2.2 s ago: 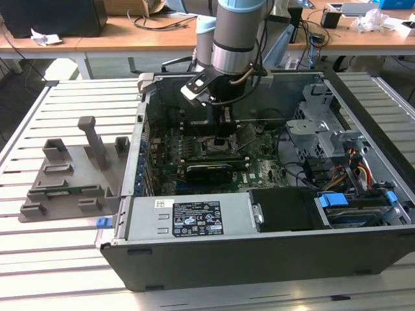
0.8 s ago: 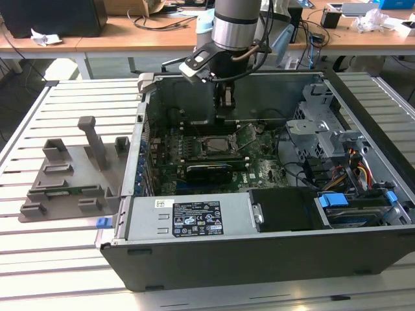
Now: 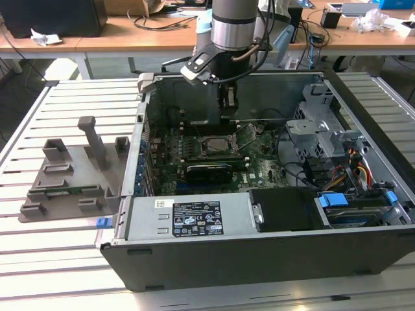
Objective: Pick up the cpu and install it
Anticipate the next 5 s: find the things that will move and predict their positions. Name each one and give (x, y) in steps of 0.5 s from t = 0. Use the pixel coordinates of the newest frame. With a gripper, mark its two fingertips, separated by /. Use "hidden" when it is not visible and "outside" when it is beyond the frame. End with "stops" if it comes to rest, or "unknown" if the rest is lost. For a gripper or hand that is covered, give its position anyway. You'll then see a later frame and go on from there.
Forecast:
gripper: (226, 126)/(226, 125) (226, 123)/(226, 122) (226, 123)/(226, 122) (226, 123)/(226, 122) (227, 123)/(227, 122) (235, 122)/(235, 122) (250, 121)/(250, 121) (259, 122)/(259, 122) (264, 125)/(264, 125) (263, 129)/(263, 129) (261, 131)/(261, 131)

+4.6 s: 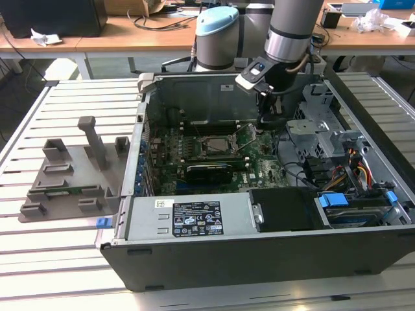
metal CPU socket cover: (245, 136) (244, 136) (243, 135) (242, 134) (241, 134) (240, 133) (239, 133) (239, 133) (238, 133) stops
gripper: (263, 130)/(263, 129) (261, 131)/(260, 131) (257, 132)/(256, 131) (254, 132)/(254, 132) (253, 132)/(252, 132) (251, 132)/(251, 132) (250, 132)/(250, 132) (249, 132)/(249, 132) (248, 132)/(248, 132) stops

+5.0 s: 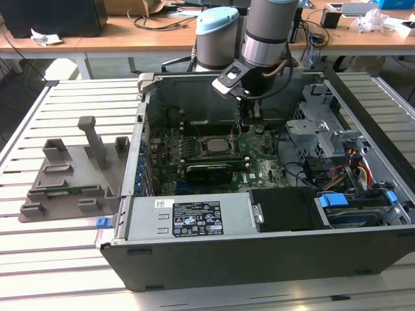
metal CPU socket cover: (235, 132) (234, 132) (233, 132) (230, 132) (227, 134) (224, 137) (221, 139) (219, 141) (219, 143) stops
gripper: (245, 132)/(245, 132) (244, 132)/(243, 132) (242, 132)/(242, 132) (240, 132)/(240, 132) (238, 133)/(238, 132) (231, 136)/(231, 136) (220, 140)/(220, 139) (214, 141)/(214, 140) (209, 142)/(209, 141) (205, 143)/(205, 143) (205, 143)/(205, 143)

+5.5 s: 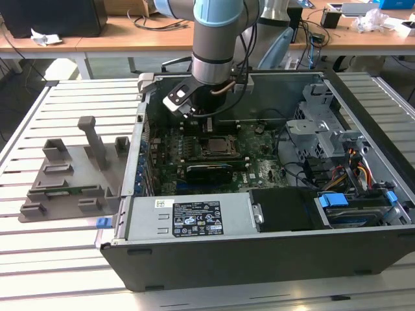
gripper: (206, 143)/(206, 143) (209, 144)/(209, 143) (213, 144)/(212, 144) (215, 144)/(215, 144) (215, 139)/(215, 139) (216, 131)/(216, 131) (216, 125)/(216, 125) stops

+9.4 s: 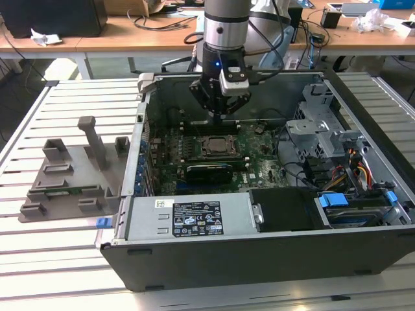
gripper: (220, 127)/(220, 127) (221, 127)/(221, 127) (222, 127)/(221, 127) (222, 126)/(222, 126) (222, 125)/(222, 125) (222, 125)/(222, 125) (222, 121)/(221, 121) (221, 118)/(220, 118) (208, 118)/(208, 118) (201, 117)/(201, 117) (194, 118)/(194, 118)

